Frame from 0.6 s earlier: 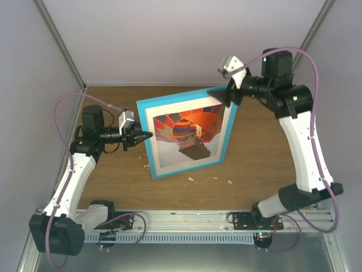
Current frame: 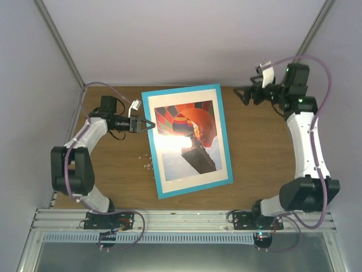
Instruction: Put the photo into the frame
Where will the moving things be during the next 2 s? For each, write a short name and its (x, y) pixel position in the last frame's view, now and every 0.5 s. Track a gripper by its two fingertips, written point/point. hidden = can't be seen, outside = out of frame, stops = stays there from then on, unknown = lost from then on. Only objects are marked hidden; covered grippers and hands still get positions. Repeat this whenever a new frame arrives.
turquoise picture frame with balloon photo: (188, 139) (184, 141) (180, 141) (176, 141) (172, 141)
robot's left gripper: (153, 126)/(154, 126) (153, 127)/(153, 125) (139, 121)/(148, 119) (125, 125)/(139, 126) (120, 111)/(135, 115)
robot's right gripper: (233, 89)/(250, 79) (223, 131)/(234, 129) (220, 138)/(230, 136) (205, 153)/(214, 148) (205, 150)/(213, 142)

